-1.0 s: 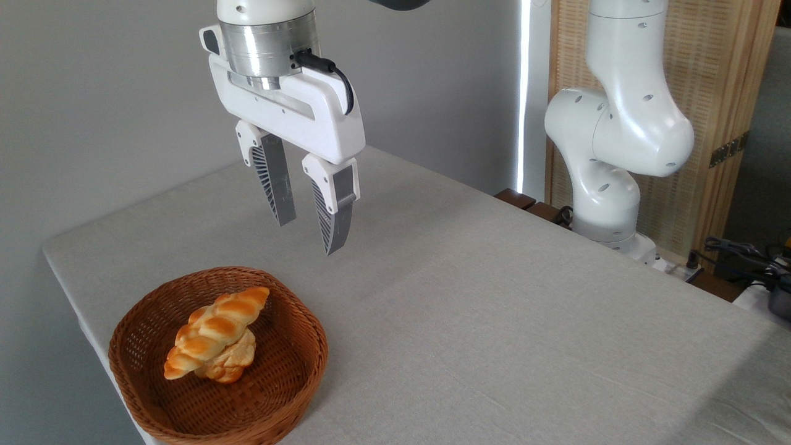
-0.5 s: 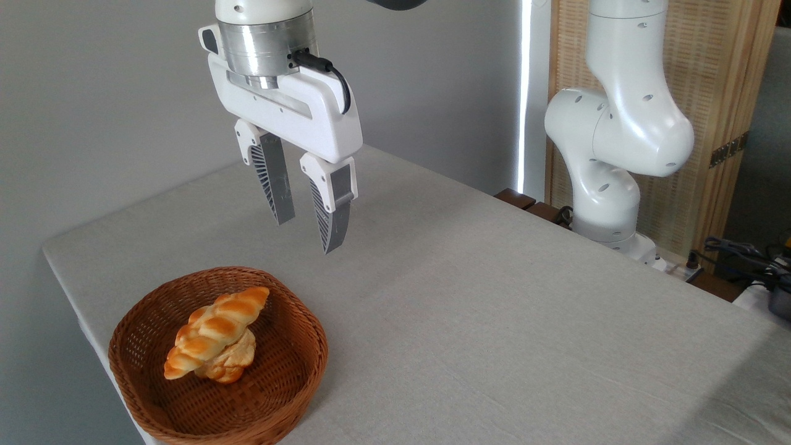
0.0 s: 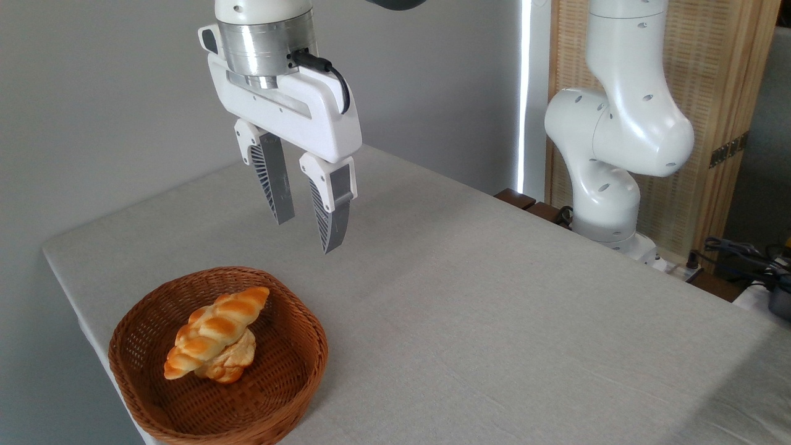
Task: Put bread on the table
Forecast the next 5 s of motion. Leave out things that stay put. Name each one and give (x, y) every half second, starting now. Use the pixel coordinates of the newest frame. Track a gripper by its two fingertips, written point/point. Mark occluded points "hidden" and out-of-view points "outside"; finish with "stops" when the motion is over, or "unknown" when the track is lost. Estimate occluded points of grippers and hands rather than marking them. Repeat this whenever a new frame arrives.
robot gripper: (285, 221)/(332, 251) (285, 221)/(332, 251) (277, 223)/(324, 253) (236, 237)/(290, 267) (187, 261)/(243, 292) (178, 292)/(231, 318) (184, 307)/(234, 331) (190, 312)/(235, 334) (197, 317)/(237, 337) (201, 320)/(237, 337) (203, 317)/(229, 329)

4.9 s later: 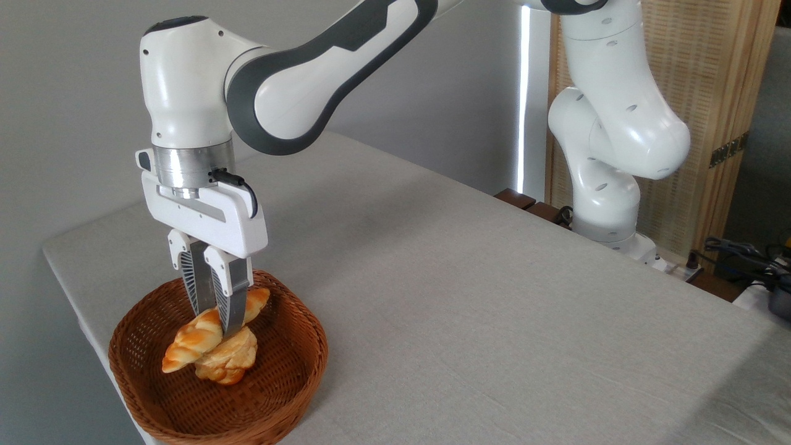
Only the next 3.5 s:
braided golden bread: (214, 329) (201, 309) (242, 273) (275, 262) (303, 269) (331, 276) stops
robot gripper: (206, 321)/(231, 333) (192, 302)/(220, 314) (232, 264)/(262, 277) (259, 244)/(290, 260) (277, 236)/(309, 256) (295, 229)/(328, 252) (289, 226)/(328, 252) (283, 224)/(328, 252)

